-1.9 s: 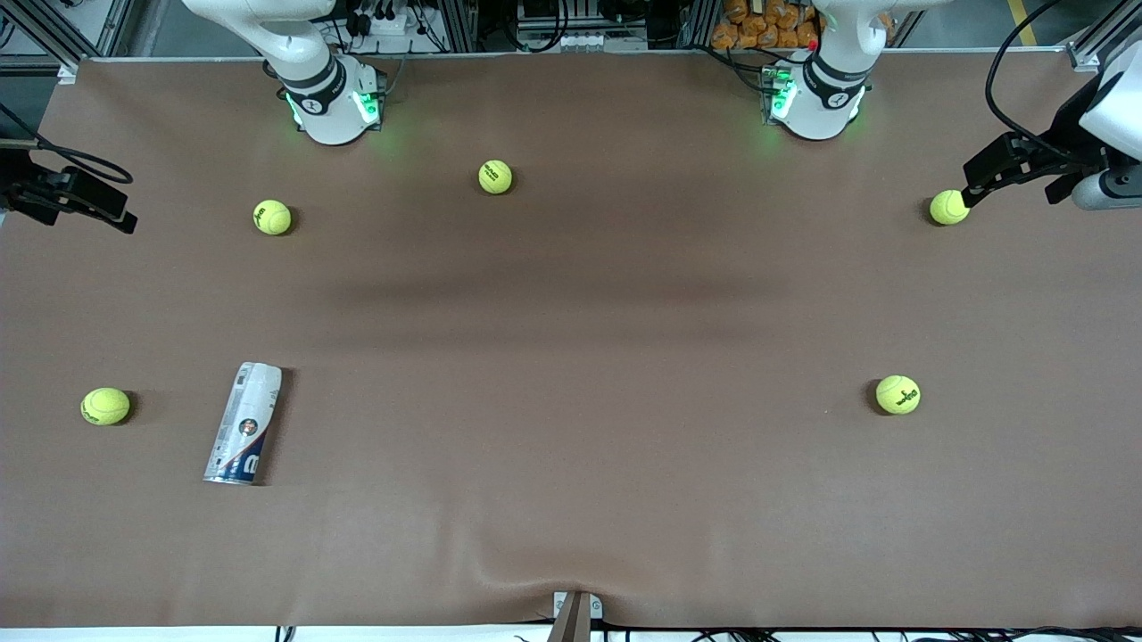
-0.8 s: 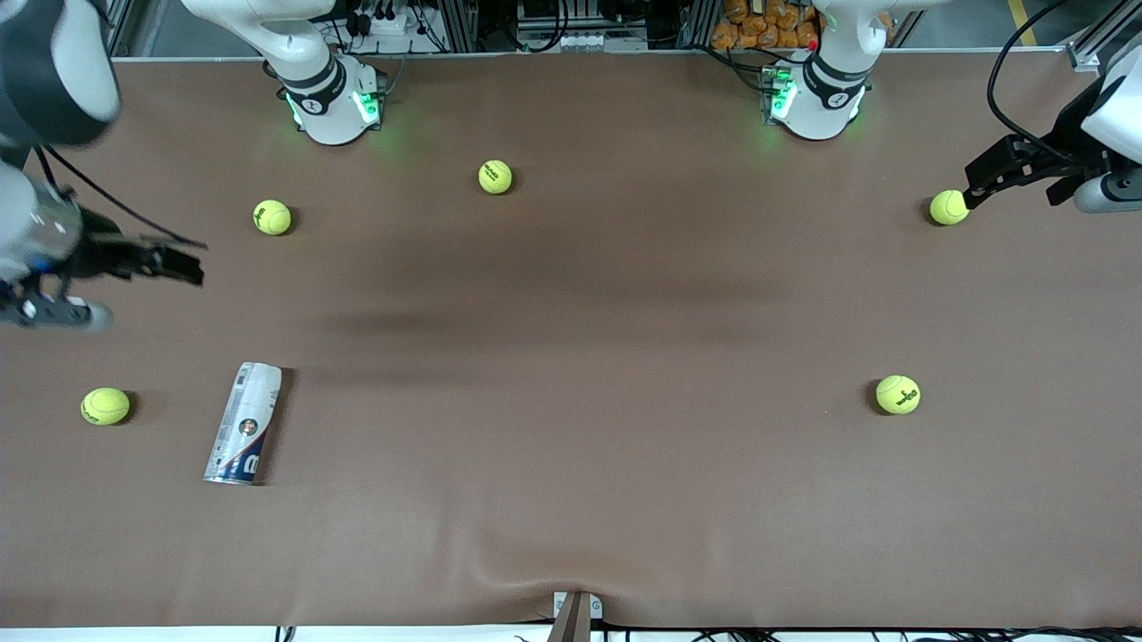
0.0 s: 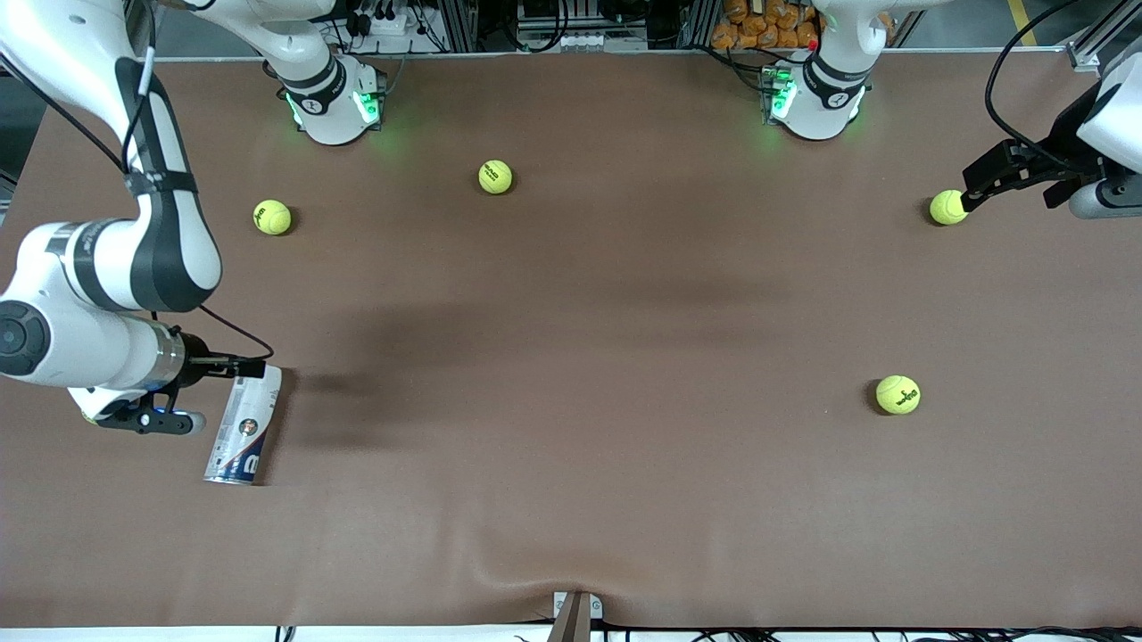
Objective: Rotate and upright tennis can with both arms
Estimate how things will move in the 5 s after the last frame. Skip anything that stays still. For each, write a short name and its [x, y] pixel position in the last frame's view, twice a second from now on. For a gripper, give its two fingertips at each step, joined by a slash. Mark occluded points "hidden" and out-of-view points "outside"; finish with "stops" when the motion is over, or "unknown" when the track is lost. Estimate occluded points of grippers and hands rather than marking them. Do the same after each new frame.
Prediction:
tennis ball can: [245, 423] [245, 423] [245, 423] [245, 423] [244, 423] [242, 424] [246, 435] [304, 446] [420, 422] [515, 372] [551, 351]
robot's left gripper: [966, 206]/[1042, 202] [963, 210]/[1038, 206] [962, 212]/[1037, 207] [962, 212]/[1037, 208] [962, 212]/[1037, 208] [962, 212]/[1037, 208] [962, 212]/[1037, 208] [963, 212]/[1038, 208] [967, 213]/[1041, 208] [964, 217]/[1038, 212] [953, 230]/[1024, 225]
robot's right gripper: [205, 365]/[259, 370] [216, 385]/[268, 390] [216, 409]/[266, 409] [218, 427]/[266, 426] [218, 429]/[266, 426] [226, 429]/[261, 426] [221, 443]/[255, 431] [275, 464]/[307, 438] [401, 440]/[421, 404] [521, 386]/[523, 350] [562, 370]/[556, 338]

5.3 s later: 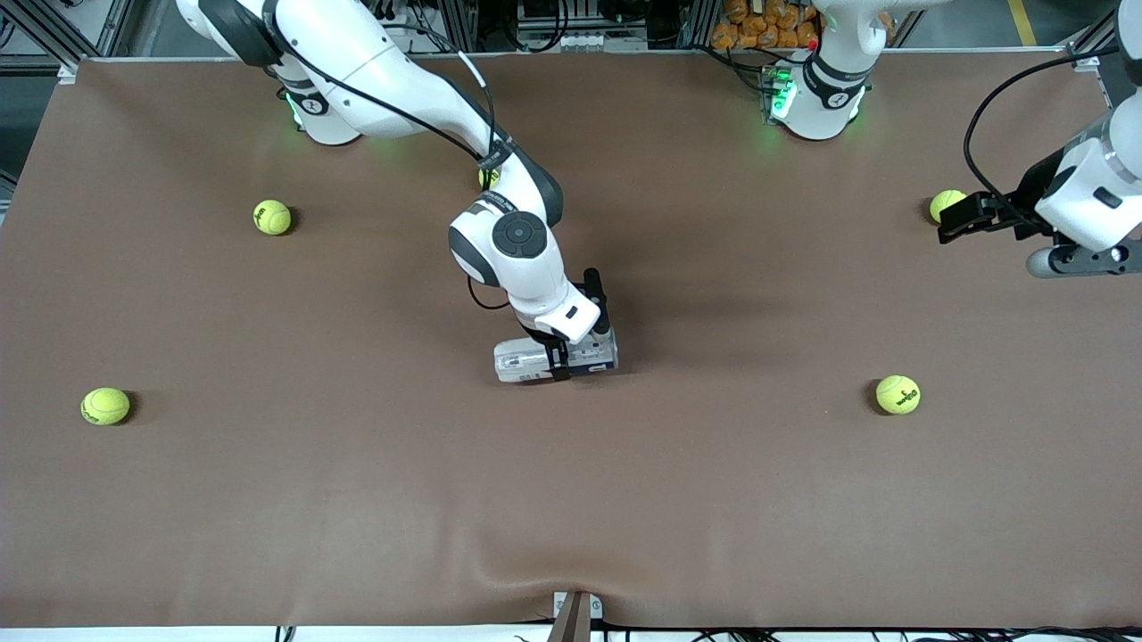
tennis ball can: [555, 357] [563, 363] [564, 365] [564, 362] [564, 360] [564, 360] [564, 360] [564, 360] [561, 366] [557, 383] [568, 393]
robot's left gripper: [943, 238]/[1012, 233] [937, 242]/[1006, 237] [872, 253]/[928, 255] [766, 296]/[806, 296] [673, 331]/[699, 319] [652, 351]/[665, 340] [631, 360]/[639, 352] [612, 366]/[620, 359] [600, 366]/[604, 362] [600, 394]/[601, 394] [600, 396]/[601, 395]
robot's right gripper: [564, 376]/[558, 343] [569, 381]/[561, 340] [565, 387]/[559, 345] [555, 383]/[563, 340] [557, 369]/[577, 326] [531, 370]/[569, 334] [390, 413]/[442, 388] [237, 365]/[298, 350] [114, 276]/[182, 268] [79, 227]/[151, 220] [60, 203]/[133, 203]

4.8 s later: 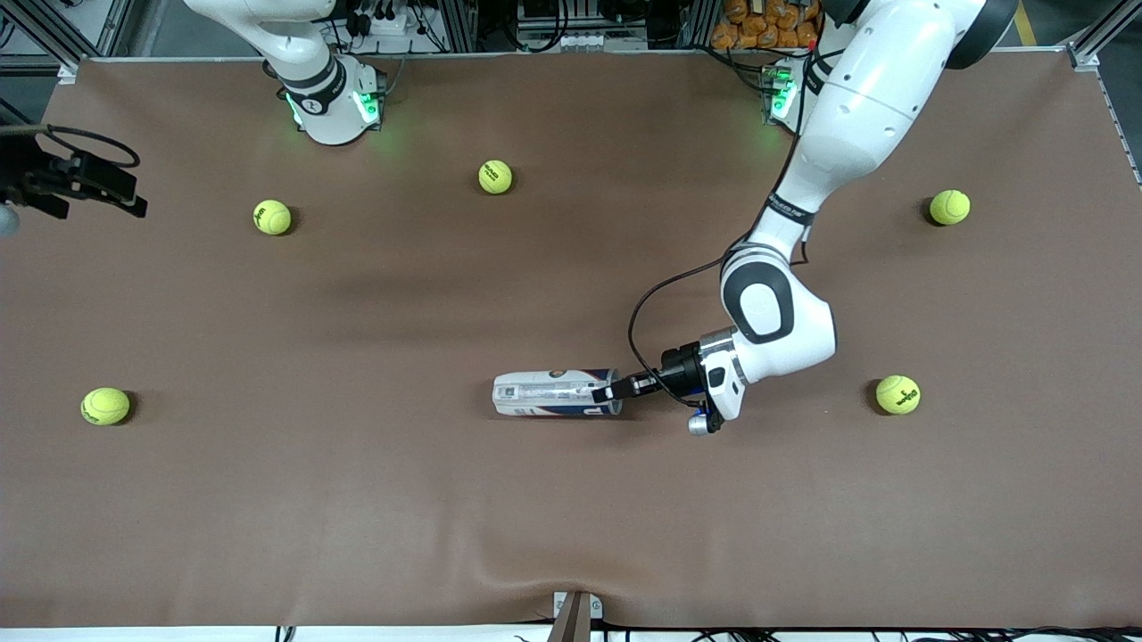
tennis ball can: [557, 394] [585, 392] [596, 376] [607, 362] [582, 334] [571, 323] [562, 328] stops
robot's left gripper: [595, 398]/[595, 397] [609, 399]/[611, 399] [604, 382]/[607, 381] [614, 364]/[617, 363] [575, 330]/[578, 330] [546, 312]/[549, 312] [531, 315]/[546, 317] [501, 307]/[558, 314] [605, 310]/[678, 306] [828, 321]/[903, 305] [959, 301]/[1040, 288]
robot's right gripper: [70, 211]/[142, 210] [48, 204]/[122, 206] [59, 215]/[133, 216] [55, 221]/[129, 221] [59, 221]/[131, 223] [48, 221]/[121, 224] [31, 218]/[104, 223] [16, 216]/[90, 218] stops

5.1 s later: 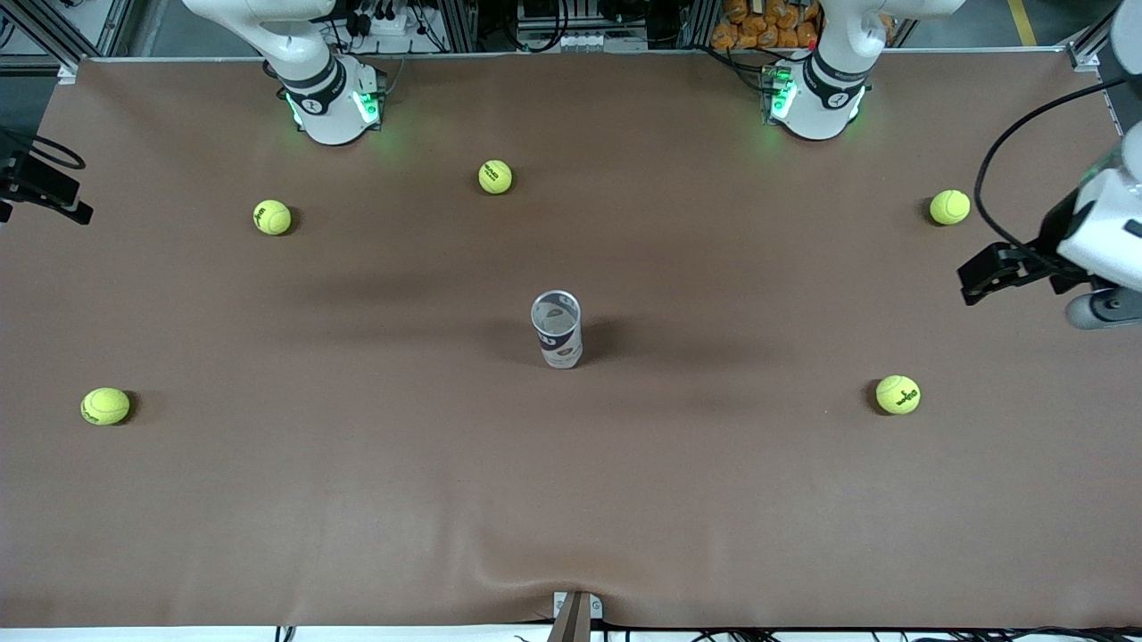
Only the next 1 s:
robot's left gripper: [971, 298]/[1052, 287] [995, 270]/[1074, 265] [981, 239]/[1058, 237]

